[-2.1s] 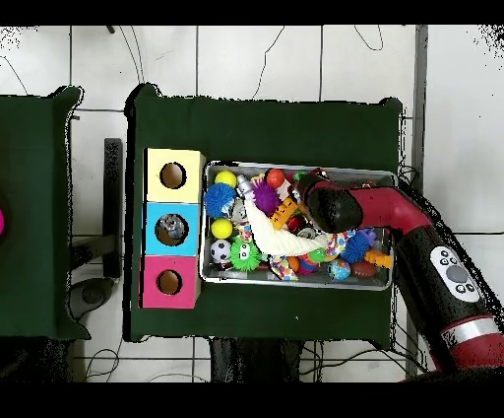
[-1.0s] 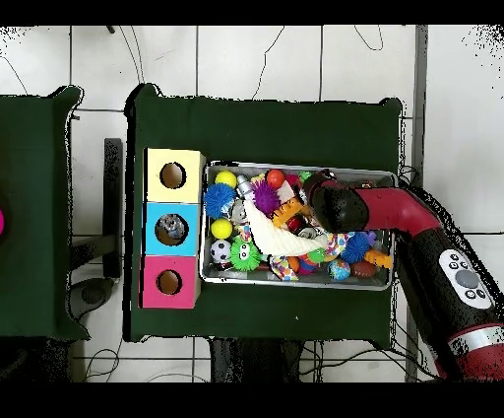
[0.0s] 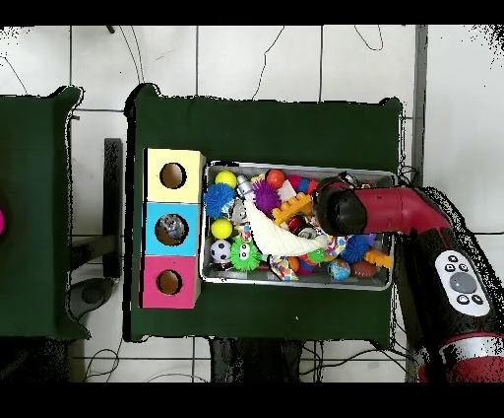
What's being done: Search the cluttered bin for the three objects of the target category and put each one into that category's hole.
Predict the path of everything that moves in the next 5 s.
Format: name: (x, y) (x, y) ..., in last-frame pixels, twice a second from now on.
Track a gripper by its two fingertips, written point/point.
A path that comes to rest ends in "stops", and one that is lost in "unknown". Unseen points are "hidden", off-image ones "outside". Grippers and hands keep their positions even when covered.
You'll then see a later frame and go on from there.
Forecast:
gripper: (326, 186)/(339, 178) (345, 187)/(358, 179) (337, 192)/(351, 185) (329, 191)/(342, 185) (340, 198)/(353, 191) (355, 198)/(369, 191) (365, 202)/(379, 197) (366, 195)/(381, 192) stops

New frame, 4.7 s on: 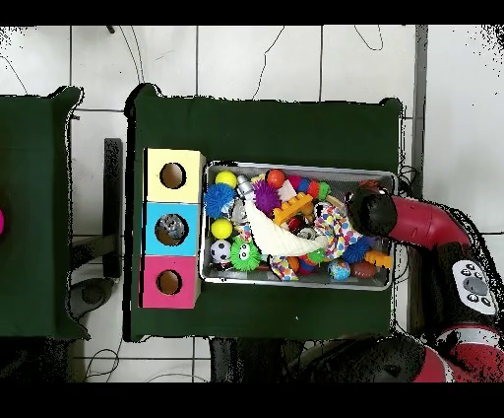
gripper: (359, 195)/(373, 191) (369, 191)/(384, 187) (371, 191)/(387, 187) (370, 202)/(385, 199) (369, 206)/(383, 203) (359, 207)/(373, 204) (349, 209)/(363, 206) (346, 207)/(360, 205) (346, 206)/(360, 204) stops

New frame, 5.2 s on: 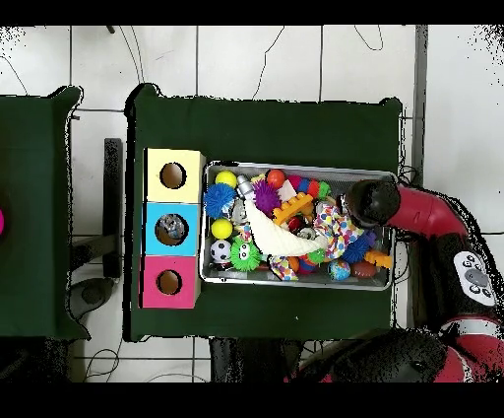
gripper: (347, 202)/(358, 200) (357, 199)/(357, 199) (357, 198)/(357, 198) (358, 203)/(358, 203) (373, 205)/(373, 205) (357, 201)/(357, 201) (343, 204)/(343, 204) (341, 194)/(341, 194) (333, 196)/(345, 191) (333, 196)/(346, 191) (338, 200)/(352, 194)

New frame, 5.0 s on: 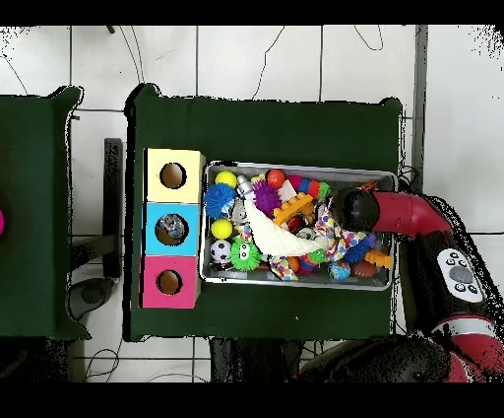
purple toy block: (369, 237) (369, 237) (369, 237) (369, 237) (372, 242) (375, 245) (376, 246) (376, 245) (376, 247) (375, 247) hidden
gripper: (337, 199)/(350, 194) (350, 196)/(364, 191) (354, 194)/(368, 189) (355, 194)/(369, 189) (350, 213)/(364, 209) (354, 229)/(368, 224) (359, 230)/(373, 226) (369, 235)/(384, 231) (374, 241)/(389, 237) (370, 244)/(385, 240) (366, 243)/(381, 239)

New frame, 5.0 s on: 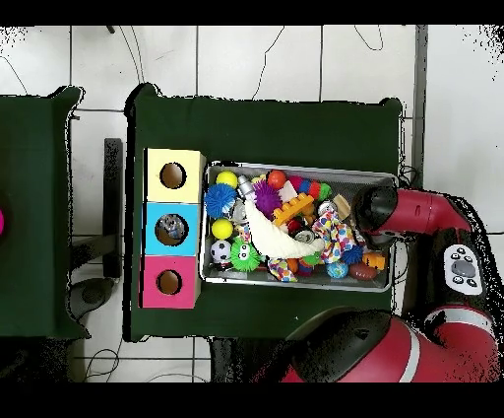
purple toy block: hidden hidden hidden hidden hidden (371, 194) (380, 170) (377, 177) (366, 187) (349, 199) (317, 220)
polka-dot cloth: (335, 237) (335, 237) (335, 237) (335, 237) (336, 237) (336, 237) (336, 237) (336, 237) (336, 237) (336, 237) (327, 250)
gripper: (366, 243)/(380, 239) (367, 244)/(379, 241) (377, 244)/(377, 244) (378, 244)/(378, 244) (372, 226)/(372, 226) (376, 205)/(376, 205) (385, 179)/(385, 179) (379, 186)/(379, 186) (368, 194)/(368, 194) (355, 203)/(355, 203) (320, 227)/(320, 227)

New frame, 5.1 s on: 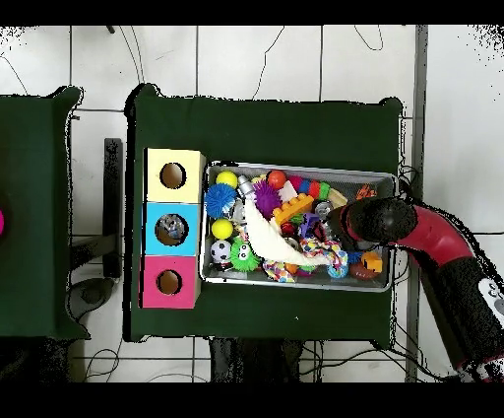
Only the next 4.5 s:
purple toy block: (310, 225) (299, 231) (300, 231) stops
gripper: (315, 230)/(315, 230) (296, 237)/(308, 232) (299, 240)/(311, 234) (317, 233)/(329, 226) (323, 219)/(337, 212) (329, 224)/(342, 217) (338, 225)/(350, 217) (354, 227)/(367, 219) (367, 229)/(381, 222) (361, 228)/(374, 221)

